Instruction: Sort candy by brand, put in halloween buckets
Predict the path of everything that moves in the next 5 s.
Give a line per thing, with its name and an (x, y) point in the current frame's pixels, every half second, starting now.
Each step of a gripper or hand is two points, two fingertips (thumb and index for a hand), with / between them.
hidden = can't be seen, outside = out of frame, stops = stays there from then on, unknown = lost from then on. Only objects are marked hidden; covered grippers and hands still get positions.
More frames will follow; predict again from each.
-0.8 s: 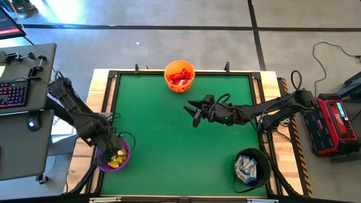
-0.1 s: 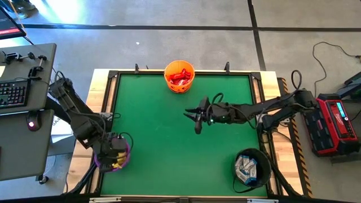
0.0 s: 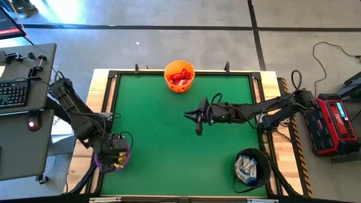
robot's left gripper: (119, 157)/(118, 163) (133, 153)/(132, 156) (158, 134)/(158, 134) (171, 112)/(171, 112) (176, 102)/(176, 102) (171, 92)/(171, 92) (160, 89)/(160, 89) (146, 92)/(146, 92) (141, 95)/(141, 95) stops
robot's right gripper: (184, 115)/(185, 113) (184, 116)/(184, 116) (186, 109)/(186, 109) (185, 106)/(185, 106) (202, 100)/(202, 100) (217, 100)/(217, 100) (229, 100)/(229, 100) (230, 101)/(230, 101) (230, 101)/(230, 101) (232, 97)/(232, 97) (232, 98)/(232, 98)

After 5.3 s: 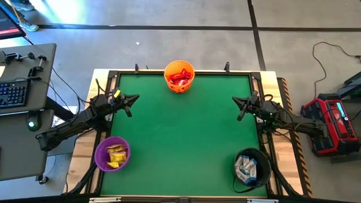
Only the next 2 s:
gloved human hand: outside outside (16, 122)/(24, 117) (22, 118)/(30, 113) (23, 118)/(30, 113)

